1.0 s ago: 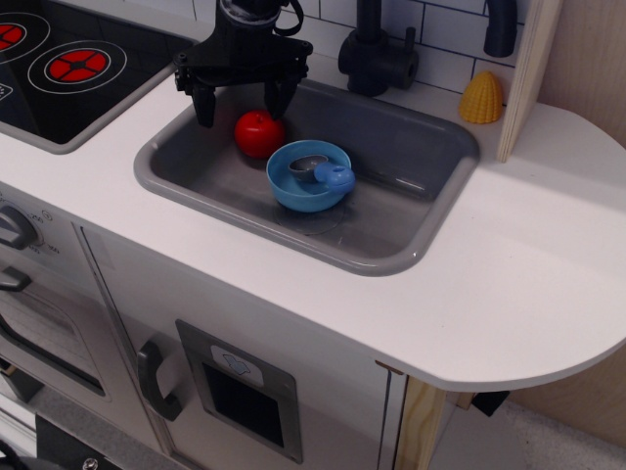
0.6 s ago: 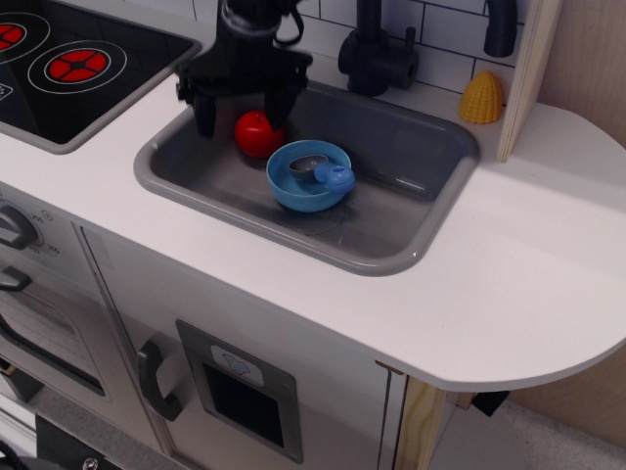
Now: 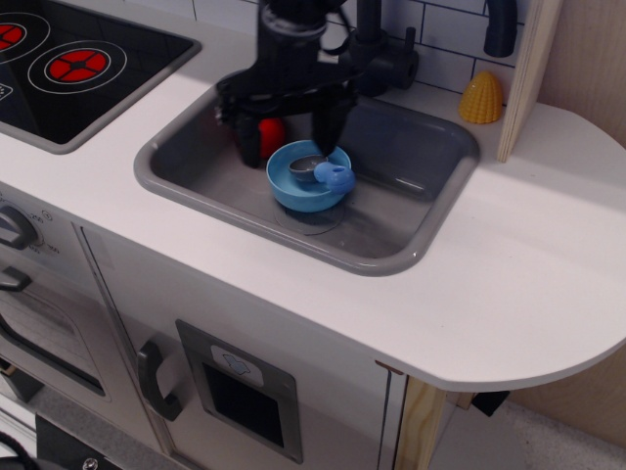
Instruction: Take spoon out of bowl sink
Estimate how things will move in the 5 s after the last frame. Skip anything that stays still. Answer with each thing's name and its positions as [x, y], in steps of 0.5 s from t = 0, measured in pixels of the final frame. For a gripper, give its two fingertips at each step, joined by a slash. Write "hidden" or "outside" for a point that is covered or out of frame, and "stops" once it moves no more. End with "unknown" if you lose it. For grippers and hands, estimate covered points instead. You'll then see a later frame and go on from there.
gray spoon with blue handle: [322, 173] [322, 173] [323, 174] [324, 174] [325, 175] [310, 153] [332, 156] [353, 170] [365, 184] [361, 207] [364, 223]
black robot gripper: [251, 165]/[326, 156] [295, 176]/[358, 158] [317, 197]/[374, 180] [329, 202]/[375, 188] [337, 202]/[371, 192] [323, 179]/[355, 169] [328, 186]/[367, 183] [336, 201]/[377, 206] [342, 215]/[379, 227] [327, 229]/[376, 244] [320, 232]/[388, 253]

